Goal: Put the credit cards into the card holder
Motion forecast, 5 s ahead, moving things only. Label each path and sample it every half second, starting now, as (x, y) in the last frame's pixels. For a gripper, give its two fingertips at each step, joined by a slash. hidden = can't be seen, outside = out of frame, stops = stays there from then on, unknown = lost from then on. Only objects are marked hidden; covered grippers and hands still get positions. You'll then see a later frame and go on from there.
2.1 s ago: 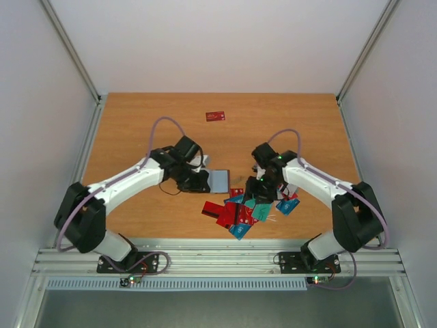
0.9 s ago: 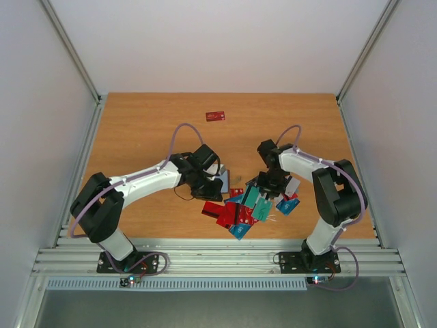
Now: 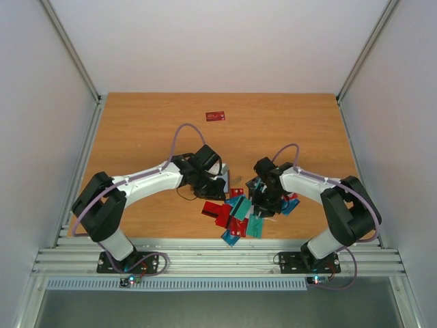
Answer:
blue credit card: (232, 235) (232, 235) (232, 235) (232, 235) (232, 235) (235, 233) (237, 232) (239, 224) (242, 205) (239, 183) (229, 168)
teal credit card: (255, 226) (255, 227) hidden hidden hidden hidden hidden hidden hidden (267, 216) (267, 216)
teal card with black stripe: (240, 208) (240, 208) (240, 208) (240, 208) (241, 208) (242, 206) (243, 203) (244, 201) stops
robot's left gripper: (226, 199)/(226, 199) (229, 208)/(229, 208) (228, 223)/(228, 223) (227, 227)/(227, 227) (226, 232)/(226, 232) (228, 233)/(228, 233) (228, 233)/(228, 233) (226, 233)/(226, 233) (217, 206)/(220, 206) (207, 175)/(213, 175) (209, 157)/(213, 156)
robot's right gripper: (254, 217)/(260, 217) (252, 220)/(259, 220) (238, 242)/(247, 242) (231, 245)/(239, 244) (231, 244)/(238, 244) (232, 244)/(235, 244) (234, 241)/(234, 241) (244, 241)/(244, 241) (248, 226)/(248, 226) (233, 188)/(233, 188) (221, 172)/(221, 172)

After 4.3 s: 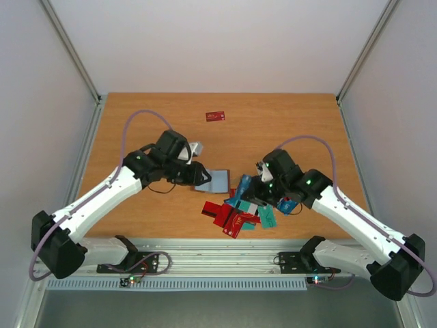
blue credit card: (242, 187) (232, 173) (222, 158) (215, 159) (208, 177) (206, 181) stops
robot's left gripper: (205, 180)/(212, 180) (209, 161)/(214, 159) (212, 154)/(213, 153) (210, 155)/(210, 155) (206, 176)/(206, 176) (202, 185)/(202, 185) (204, 182)/(204, 182) stops
robot's right gripper: (241, 200)/(241, 200) (222, 175)/(222, 175) (220, 167)/(220, 167) (222, 168)/(226, 166) (221, 177)/(227, 178) (219, 181)/(223, 181) (221, 181)/(224, 181) (224, 183)/(226, 184) stops

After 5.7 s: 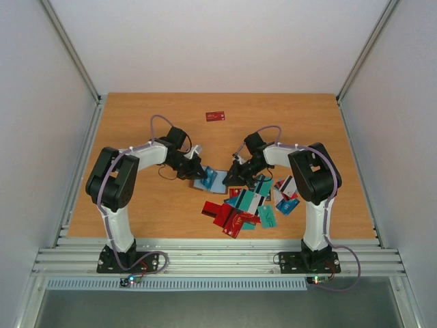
robot's left gripper: (207, 177)/(207, 177) (209, 177)/(209, 177) (211, 179)/(211, 179) (212, 181)/(213, 181) (208, 185)/(215, 184) (202, 186)/(215, 185) (203, 187)/(216, 187) (206, 186)/(219, 185) (203, 182)/(213, 182) (207, 182)/(208, 182) (207, 185)/(207, 185)
robot's right gripper: (223, 184)/(225, 185) (223, 184)/(224, 185) (223, 184)/(224, 185) (223, 183)/(225, 184) (226, 183)/(228, 183) (223, 183)/(226, 184) (222, 184)/(224, 185) (222, 185)/(224, 185) (223, 185)/(226, 185) (217, 178)/(220, 179) (215, 178)/(219, 180)

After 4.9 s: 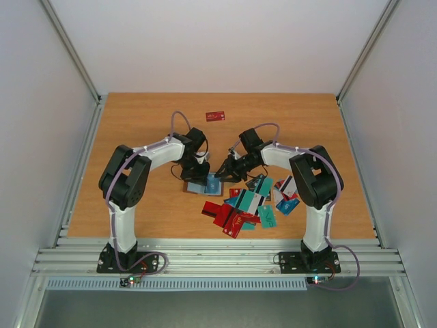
robot's left gripper: (207, 185)/(207, 185) (207, 186)/(207, 186) (207, 186)/(207, 186) (208, 186)/(208, 186) (207, 179)/(210, 179) (191, 184)/(195, 184) (192, 189)/(196, 189) (192, 188)/(195, 187) (193, 183)/(196, 183) (206, 185)/(214, 183) (204, 187)/(210, 187)
robot's right gripper: (215, 178)/(219, 180) (215, 181)/(220, 182) (215, 182)/(218, 184) (216, 183)/(217, 183) (219, 182)/(219, 182) (221, 179)/(223, 179) (209, 181)/(215, 180) (202, 177)/(209, 176) (203, 178)/(210, 178) (205, 182)/(212, 181) (220, 175)/(228, 175)

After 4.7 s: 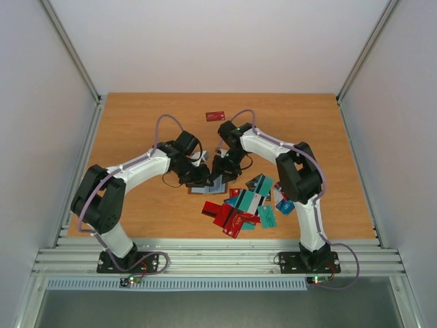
robot's right gripper: (211, 182)/(219, 181) (219, 184)/(226, 185) (216, 183)/(222, 184) (216, 182)/(222, 183) (219, 184)/(226, 185) (220, 185)/(226, 186) (220, 186)/(227, 187) (219, 185)/(226, 186) (218, 182)/(224, 183) (213, 180)/(219, 181) (209, 178)/(215, 179)

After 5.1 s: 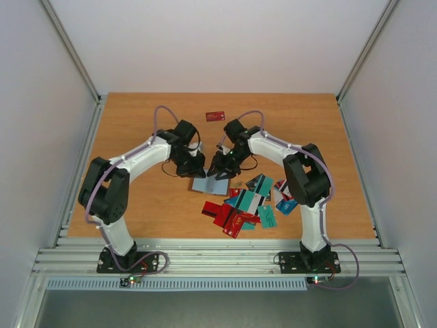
robot's left gripper: (206, 177)/(206, 177) (195, 183)/(195, 183) (193, 184)/(193, 184) (202, 185)/(203, 185) (222, 211)/(224, 211) (232, 223)/(233, 223) (234, 225)/(236, 225) (227, 221)/(234, 223) (231, 226)/(237, 227) (233, 229)/(239, 230) (235, 233)/(241, 234)
robot's right gripper: (208, 177)/(214, 178) (202, 177)/(208, 178) (204, 178)/(210, 178) (230, 189)/(237, 189) (249, 220)/(257, 219) (253, 226)/(262, 227) (252, 229)/(261, 230) (251, 228)/(259, 229) (247, 232)/(255, 234) (242, 235)/(249, 237) (242, 238)/(250, 239)

